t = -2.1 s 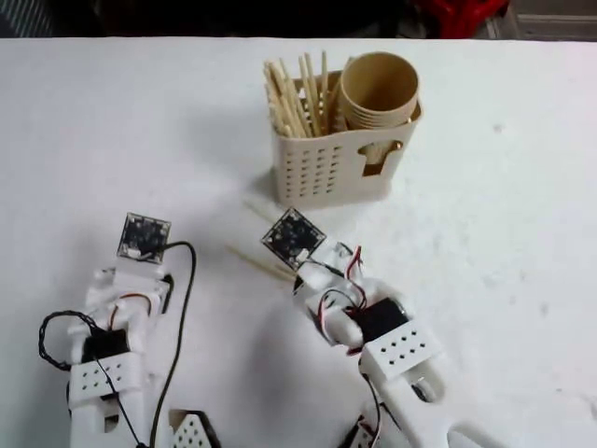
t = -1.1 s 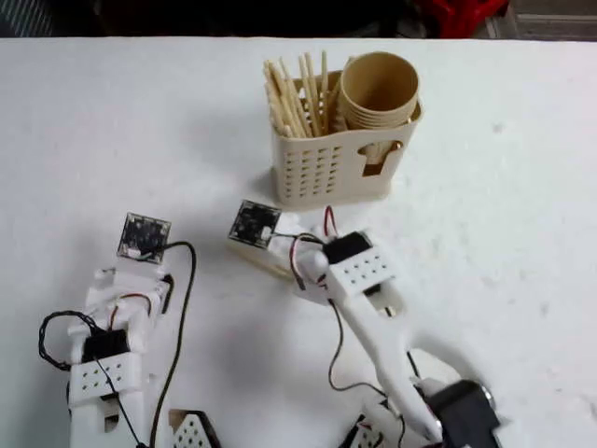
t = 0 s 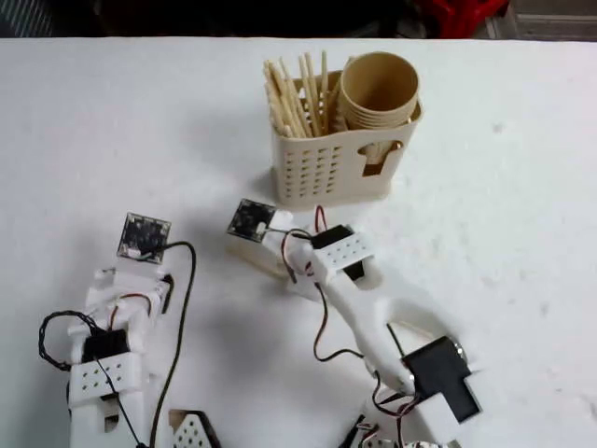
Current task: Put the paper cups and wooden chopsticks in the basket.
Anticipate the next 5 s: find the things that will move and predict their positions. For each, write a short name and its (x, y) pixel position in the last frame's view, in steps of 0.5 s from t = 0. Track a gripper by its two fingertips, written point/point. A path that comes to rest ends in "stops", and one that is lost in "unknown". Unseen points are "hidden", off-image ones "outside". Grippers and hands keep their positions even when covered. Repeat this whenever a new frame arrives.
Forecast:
wooden chopstick: (352, 303) (354, 302) (358, 298) hidden (293, 88) (305, 79) (313, 76) (308, 94) (302, 111) (298, 121) (298, 121)
right gripper: (301, 286)/(311, 269) (303, 280)/(308, 271) (304, 264)/(309, 257) (283, 162)/(292, 156) (261, 30)/(282, 25) (283, 29)/(301, 24) (298, 46)/(313, 40) (284, 136)/(299, 123) (270, 225)/(285, 207) (263, 277)/(276, 258) (269, 272)/(277, 260)

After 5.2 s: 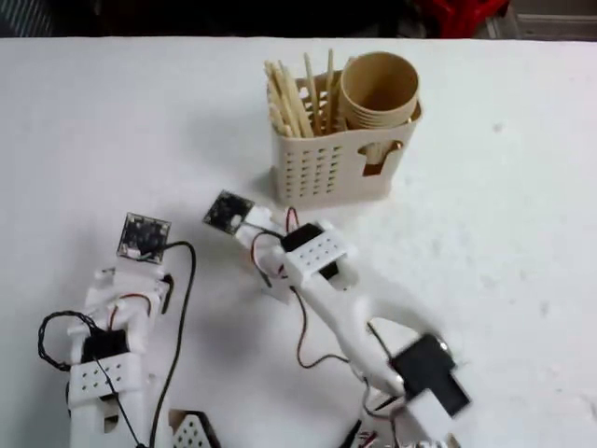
wooden chopstick: hidden (340, 174) (322, 124) (303, 85) (300, 110) (299, 119) stops
right gripper: (271, 270)/(277, 261) (291, 193)/(300, 185) (298, 85)/(312, 79) (285, 71)/(301, 62) (293, 174)/(313, 154) (288, 232)/(305, 212) (288, 242)/(300, 228) (291, 242)/(299, 231) (288, 242)/(295, 232) (286, 242)/(292, 234) (284, 238)/(289, 230)

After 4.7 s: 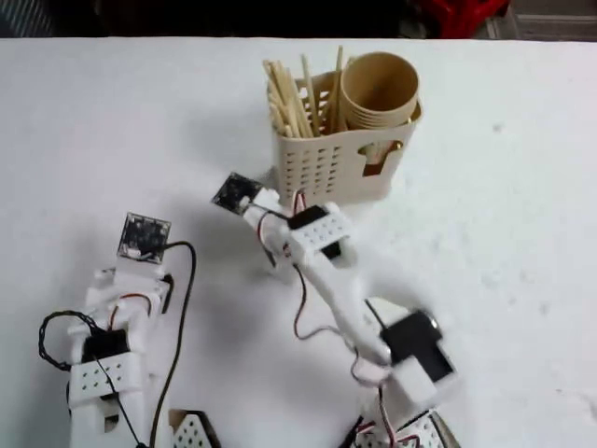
wooden chopstick: hidden hidden (284, 161) (296, 94) (296, 113) (295, 121) stops
left gripper: (166, 277)/(152, 275) (166, 277)/(152, 275) (166, 277)/(152, 275) (166, 277)/(152, 275) (166, 277)/(152, 275) (166, 277)/(152, 275) (166, 277)/(152, 275) (166, 268)/(150, 266) (167, 245)/(146, 243) (152, 229)/(124, 231) (124, 217)/(91, 226)
right gripper: (285, 242)/(290, 234) (283, 235)/(289, 227) (265, 165)/(275, 157) (266, 57)/(281, 53) (288, 29)/(313, 34) (332, 99)/(356, 99) (365, 200)/(382, 194) (369, 280)/(380, 274) (367, 305)/(378, 298) (367, 315)/(377, 308) (367, 315)/(377, 308)

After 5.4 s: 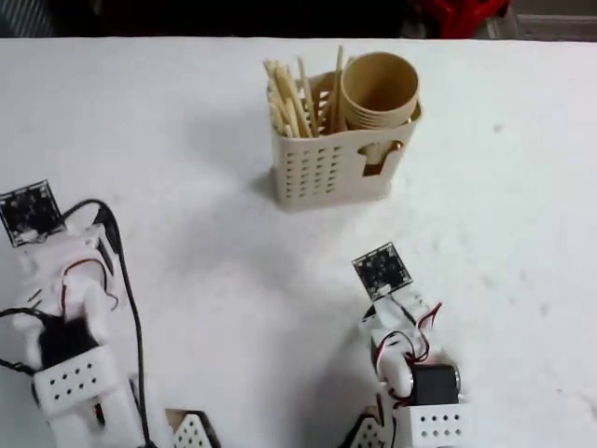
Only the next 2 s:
left gripper: (103, 208)/(64, 222) (146, 236)/(109, 244) (182, 267)/(148, 269) (188, 302)/(159, 299) (188, 302)/(159, 299)

